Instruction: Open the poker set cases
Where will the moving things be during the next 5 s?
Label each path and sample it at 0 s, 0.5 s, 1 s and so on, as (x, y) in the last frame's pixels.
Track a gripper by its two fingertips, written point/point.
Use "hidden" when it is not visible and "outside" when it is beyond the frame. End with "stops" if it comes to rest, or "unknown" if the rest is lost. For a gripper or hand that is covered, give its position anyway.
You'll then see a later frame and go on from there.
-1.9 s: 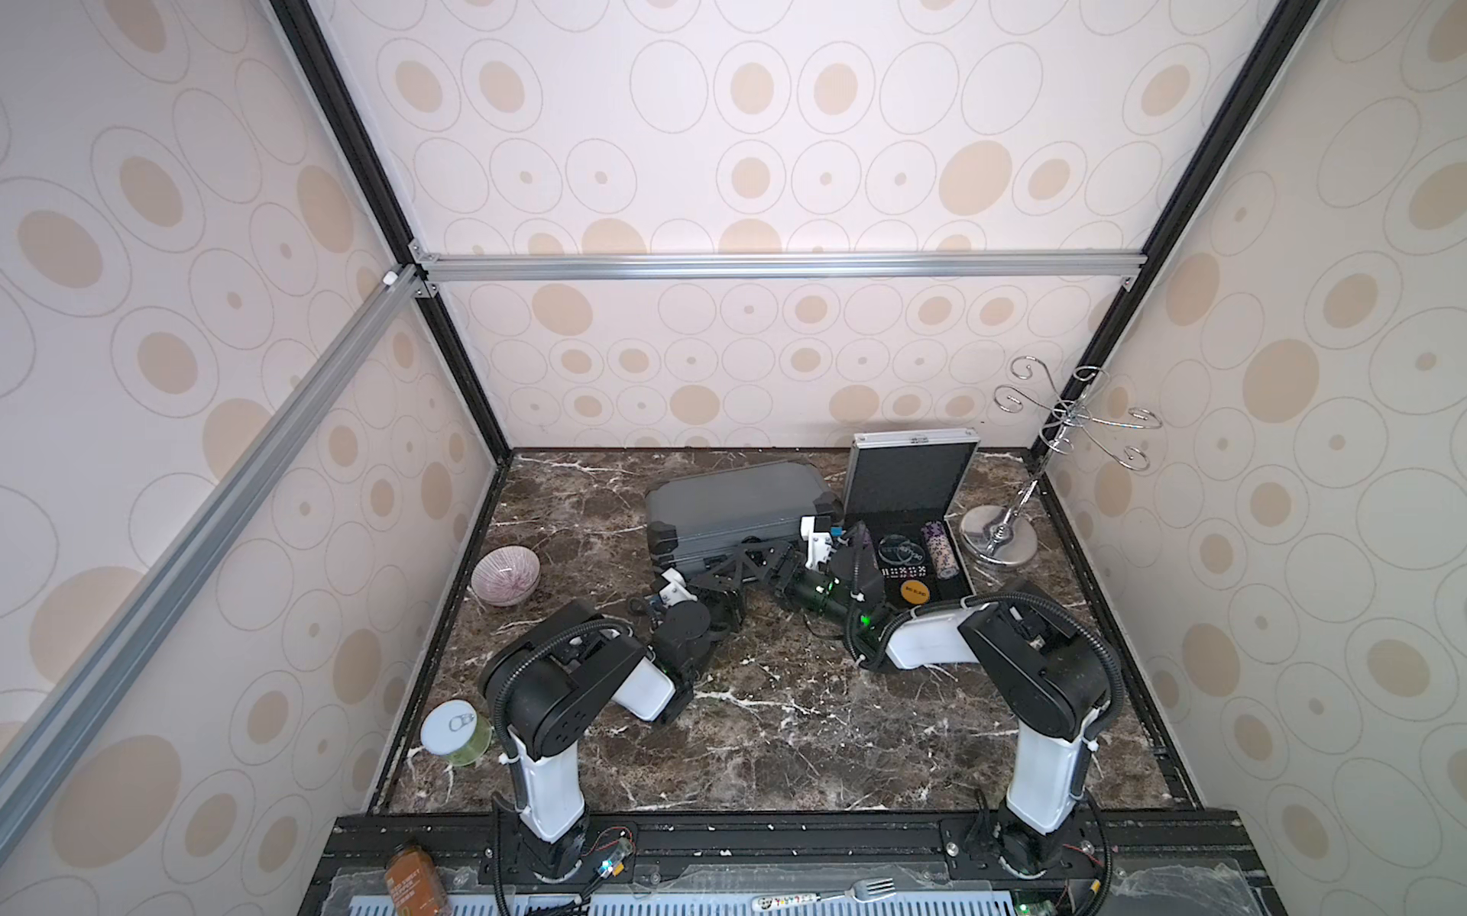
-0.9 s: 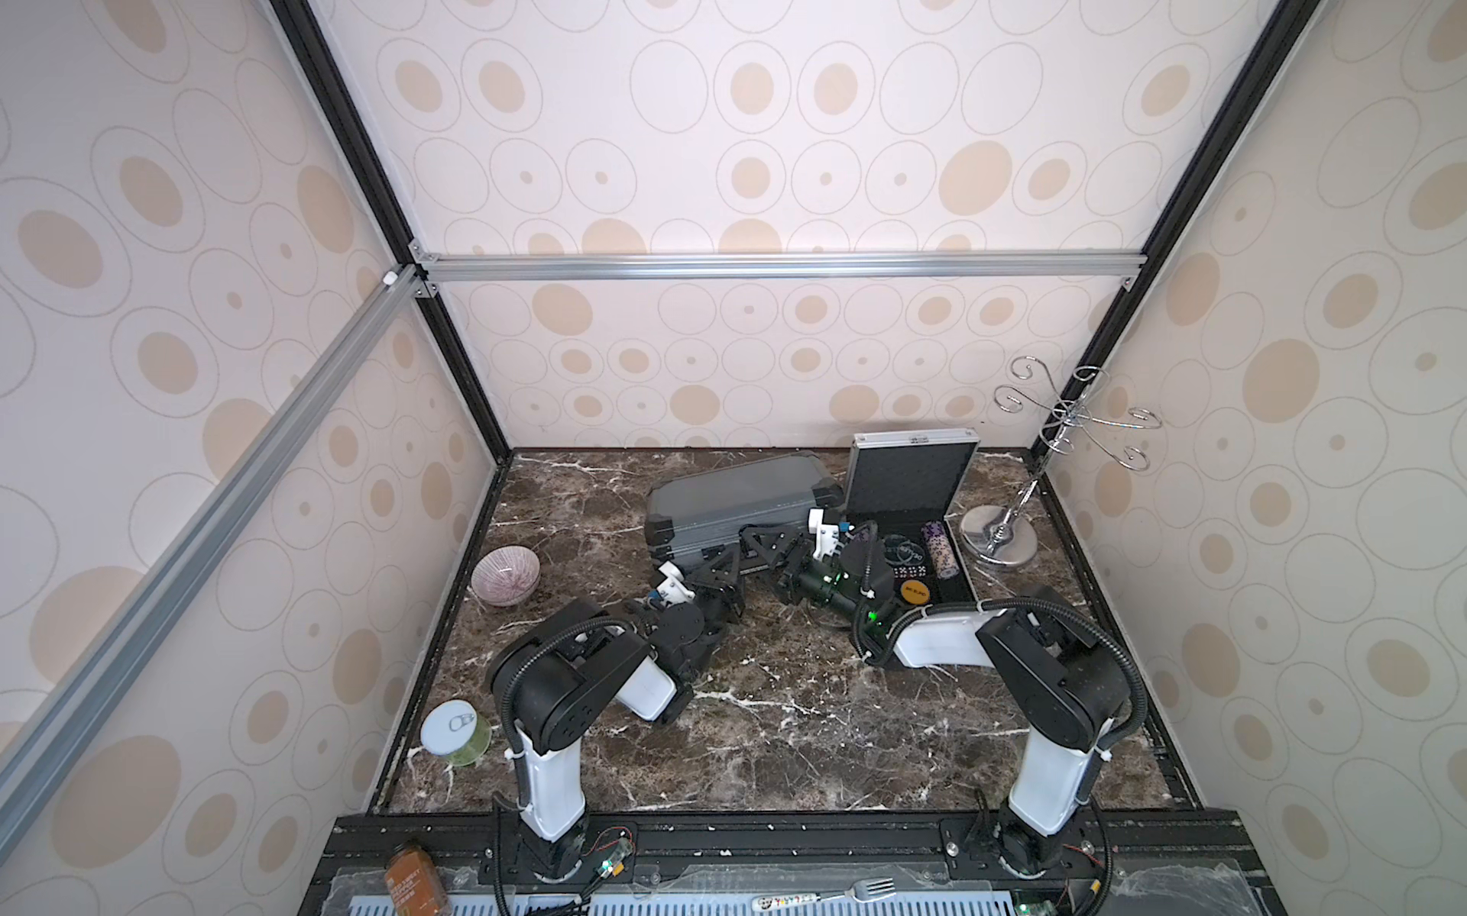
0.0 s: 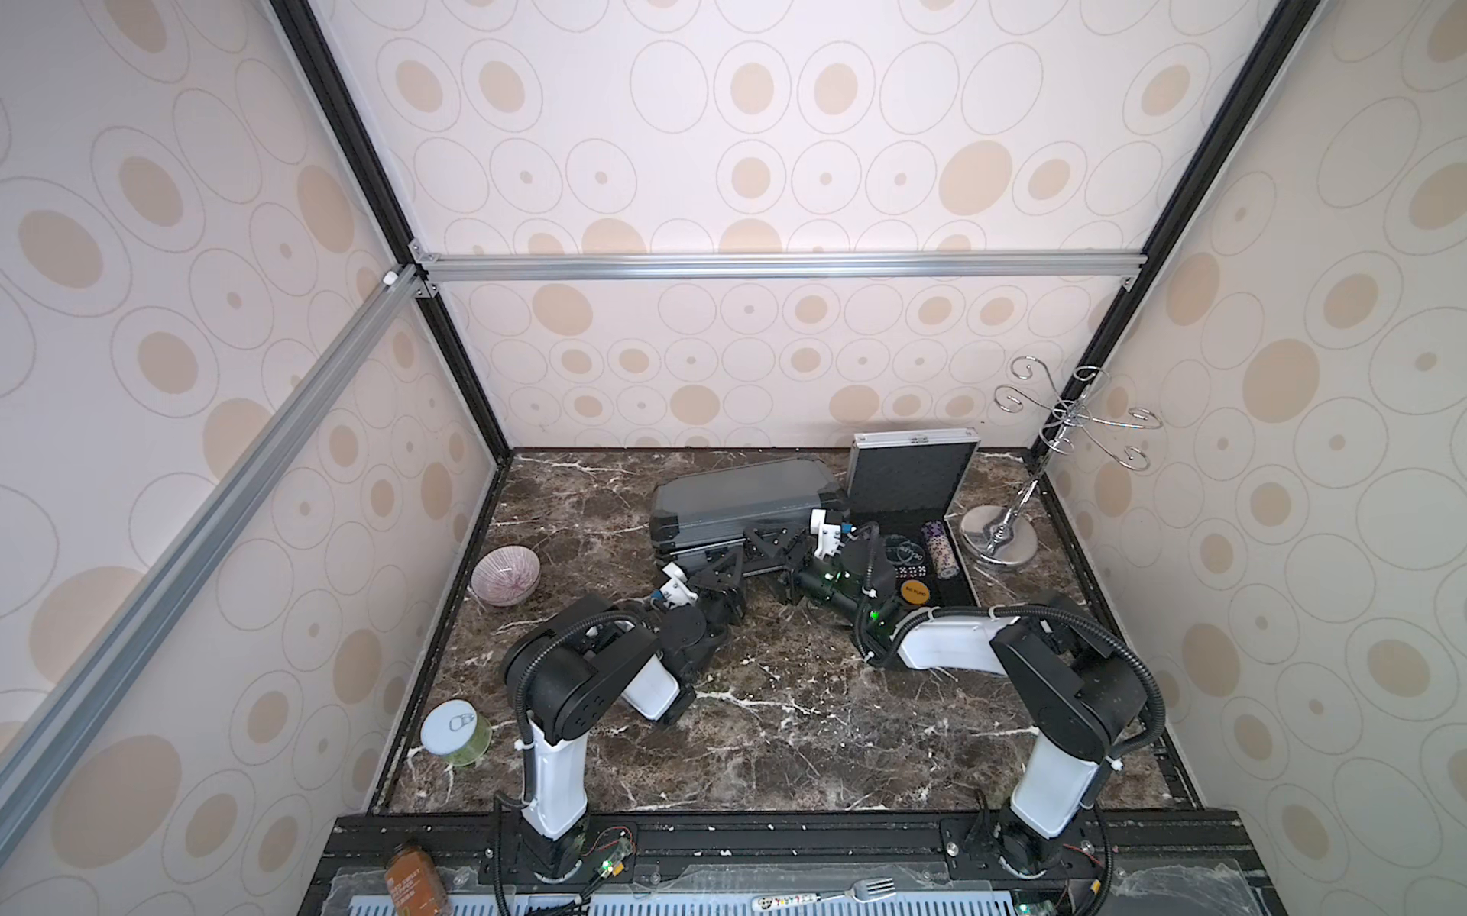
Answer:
dark gray poker case: (747, 522) (759, 529) (754, 548) stops
left gripper: (733, 547)/(745, 556) (745, 556)/(754, 566) (740, 593)/(749, 602) (740, 605)/(749, 614) (740, 603)/(749, 614) (739, 602)/(749, 621) (730, 591)/(746, 626) (716, 582)/(734, 621) (689, 553)/(694, 606) (685, 536)/(681, 591) (682, 541)/(681, 592)
right gripper: (752, 536)/(770, 566) (761, 550)/(779, 577) (770, 560)/(790, 593) (778, 576)/(797, 607) (787, 579)/(803, 609) (794, 578)/(808, 609) (800, 575)/(812, 608) (801, 578)/(812, 608) (793, 592)/(804, 620) (771, 616)/(780, 643) (751, 621)/(760, 650)

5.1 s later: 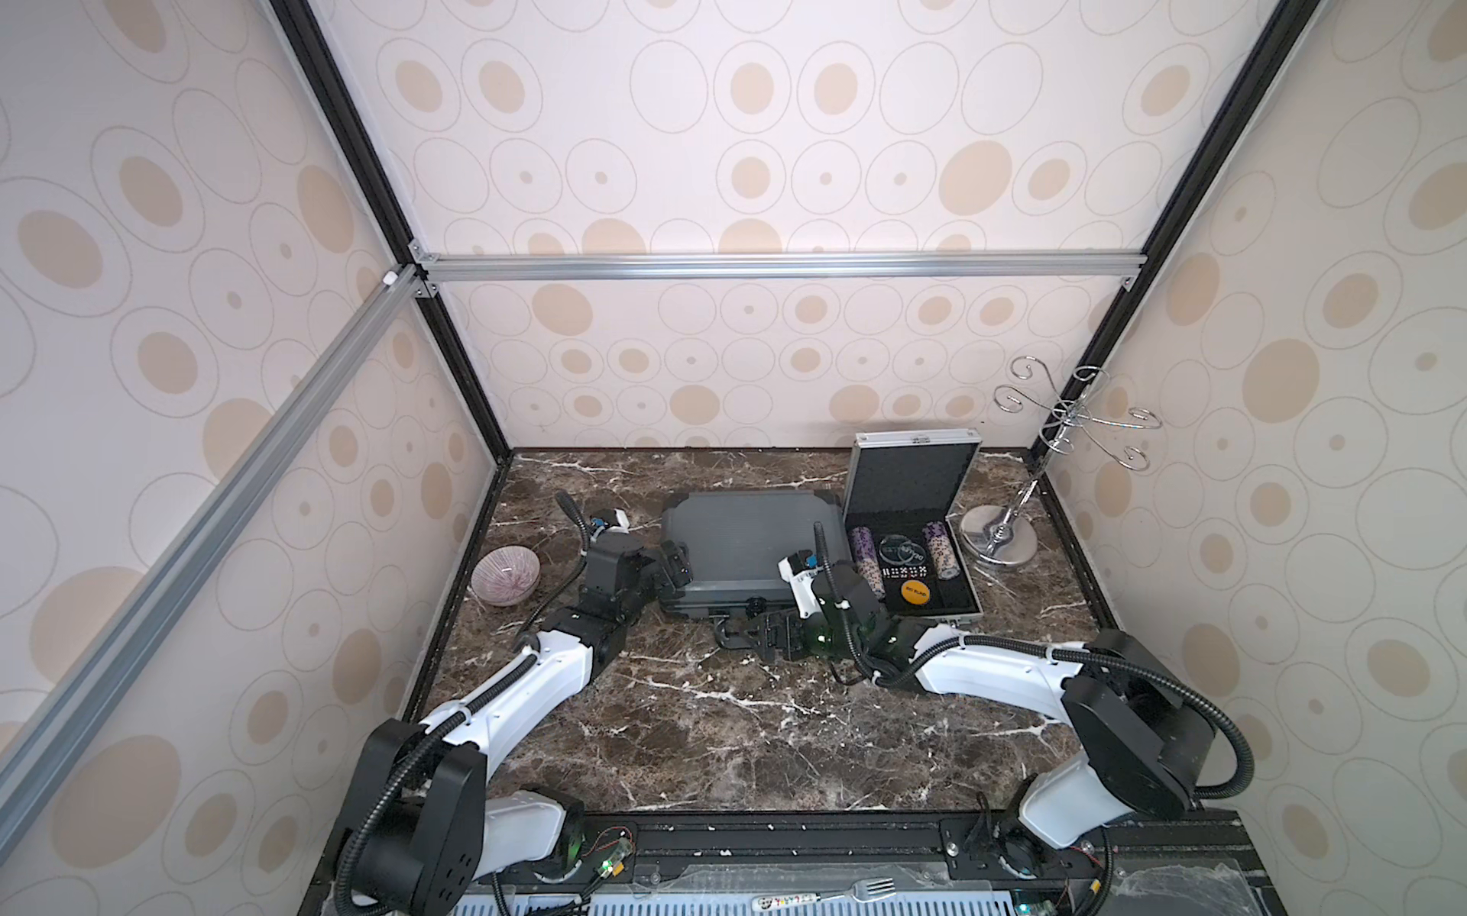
right gripper: (747, 621)/(756, 650) (737, 619)/(746, 648) (726, 618)/(735, 646) (715, 616)/(724, 643) (716, 623)/(728, 660) (718, 630)/(731, 676) (725, 623)/(744, 657) (769, 587)/(779, 622) (821, 561)/(828, 600) stops

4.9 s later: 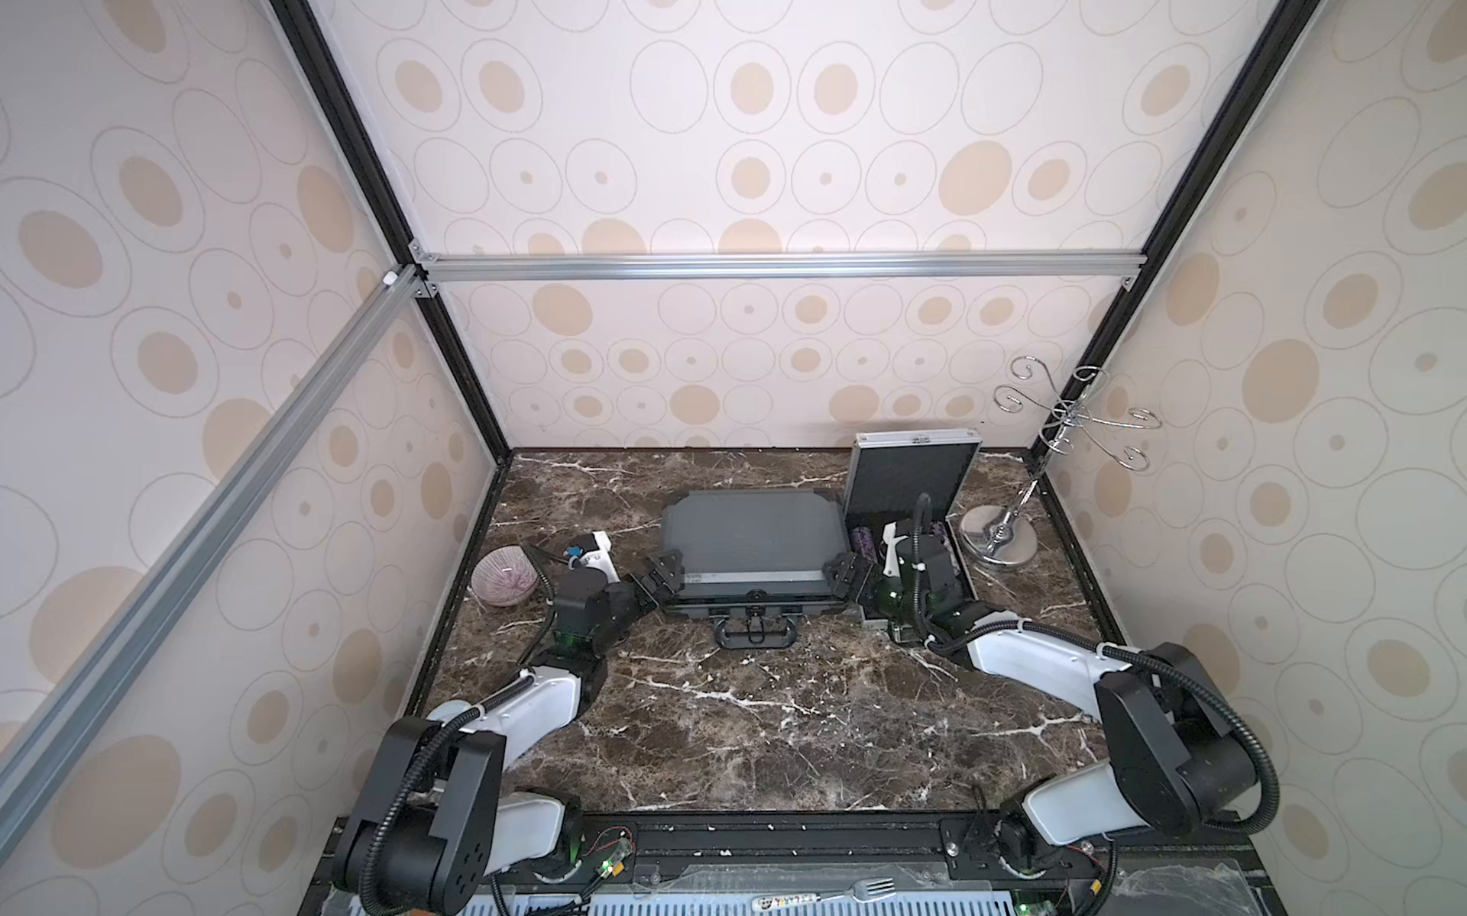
dark gray poker case: (752, 556) (752, 556) (752, 556) (752, 556) (751, 553) (749, 549) (748, 546) (747, 541) (747, 534) (747, 527) (747, 517)
right gripper: (825, 563)/(832, 591) (816, 566)/(825, 589) (813, 561)/(824, 582) (811, 553)/(823, 572) (810, 532)/(822, 553) (804, 505)/(816, 525) (789, 488)/(806, 507) (778, 472)/(798, 492) (769, 456)/(791, 480) (763, 438)/(786, 463) (760, 427)/(783, 453)

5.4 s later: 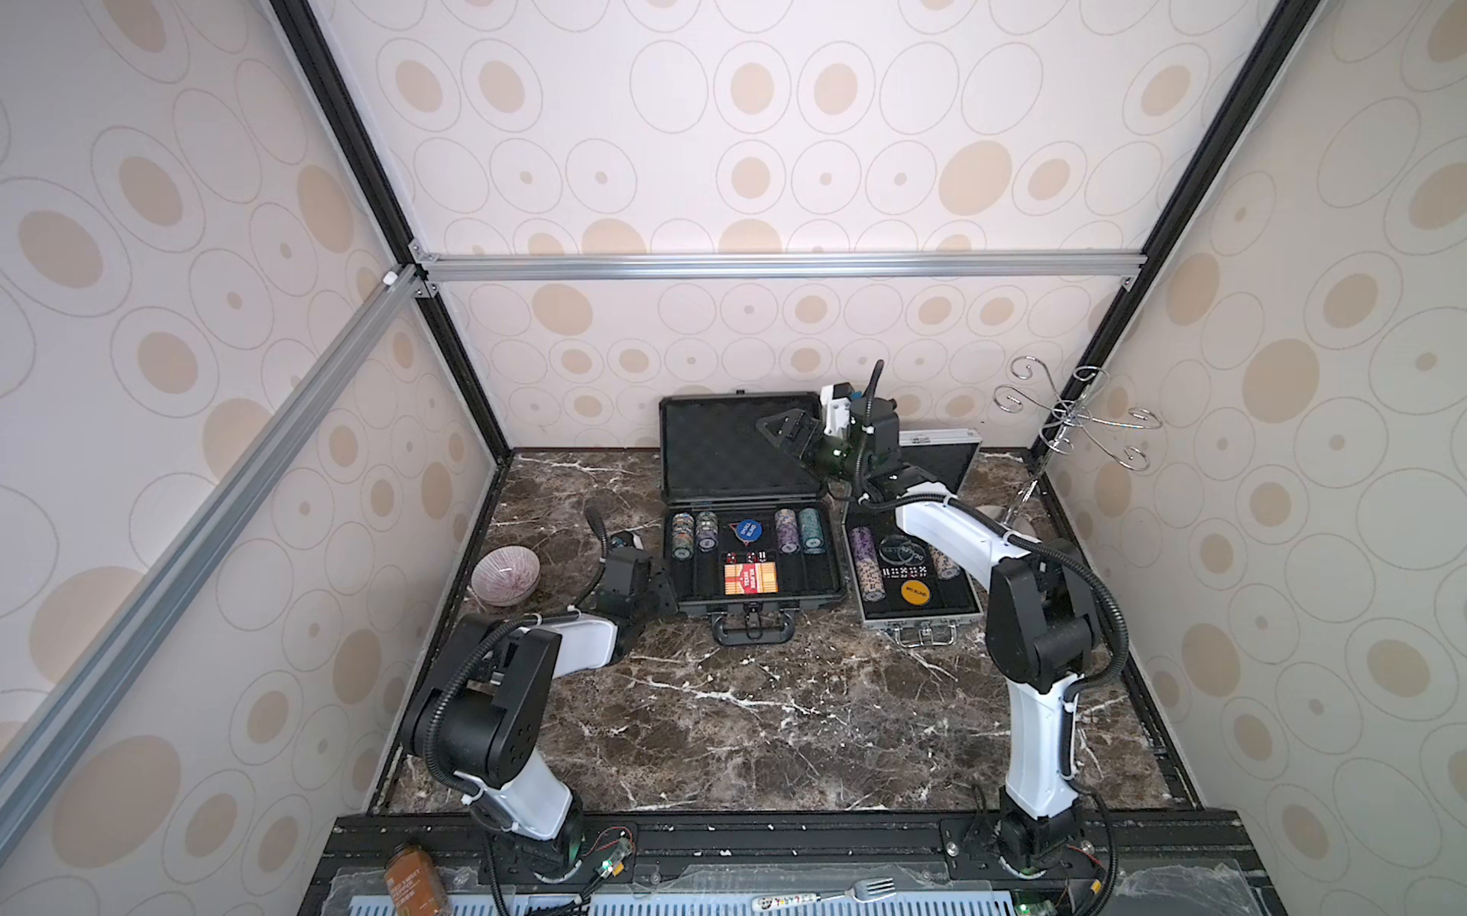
left gripper: (665, 575)/(674, 611) (665, 575)/(674, 611) (665, 577)/(674, 611) (667, 578)/(675, 611) (671, 579)/(678, 611) (678, 579)/(684, 611) (684, 580)/(689, 611) (683, 582)/(687, 611) (676, 584)/(680, 611) (659, 587)/(663, 608) (638, 591)/(641, 611)
right gripper: (759, 424)/(782, 449) (763, 463)/(783, 484) (769, 491)/(786, 516) (799, 531)/(811, 557) (838, 570)/(847, 597) (882, 589)/(890, 615) (920, 585)/(926, 613) stops

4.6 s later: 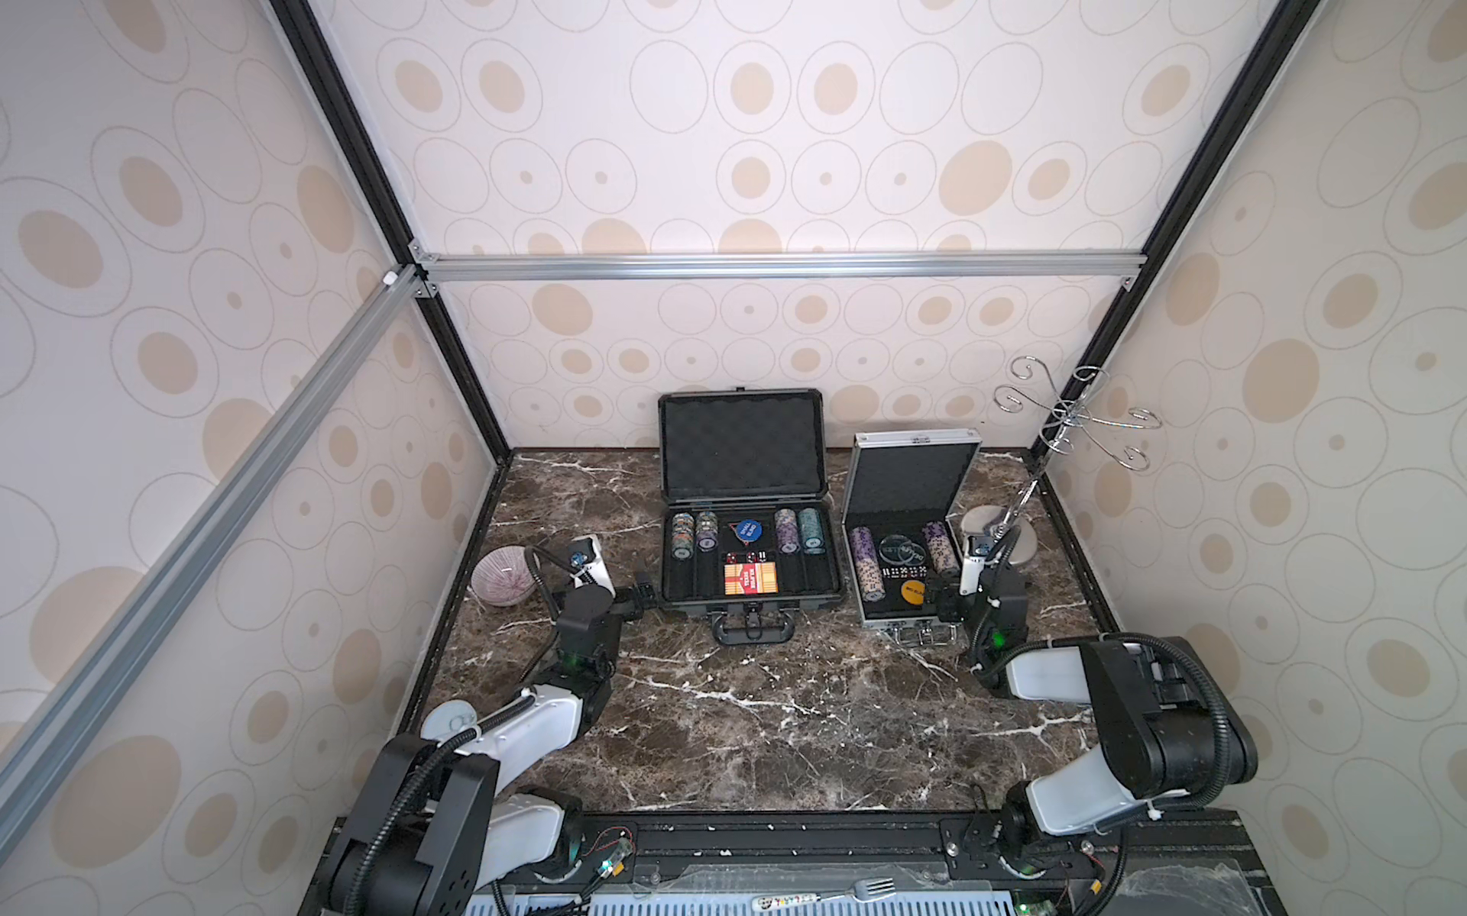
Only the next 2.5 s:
left gripper: (653, 589)/(658, 607) (632, 592)/(635, 613) stops

